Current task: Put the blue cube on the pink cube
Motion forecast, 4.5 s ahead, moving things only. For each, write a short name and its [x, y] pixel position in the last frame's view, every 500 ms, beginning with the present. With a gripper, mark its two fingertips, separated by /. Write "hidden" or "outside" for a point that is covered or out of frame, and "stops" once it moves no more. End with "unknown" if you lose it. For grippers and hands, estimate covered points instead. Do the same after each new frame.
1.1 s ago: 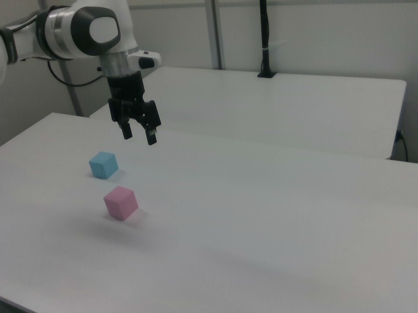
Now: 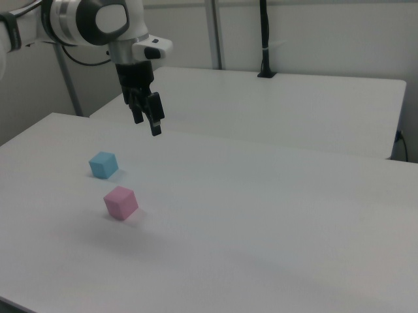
blue cube: [104, 165] [104, 165] [104, 165] [104, 165] [102, 158] [100, 149] [103, 159] [108, 174] [112, 186] [116, 187]
gripper: [157, 134]/[141, 124] [157, 134]/[138, 125] [134, 131]/[113, 124] [110, 140]/[89, 135] [111, 163]/[91, 158] [106, 161]/[94, 159] [105, 135]/[93, 132] [115, 183]/[102, 181] [119, 185]/[106, 182] [125, 186]/[106, 182]

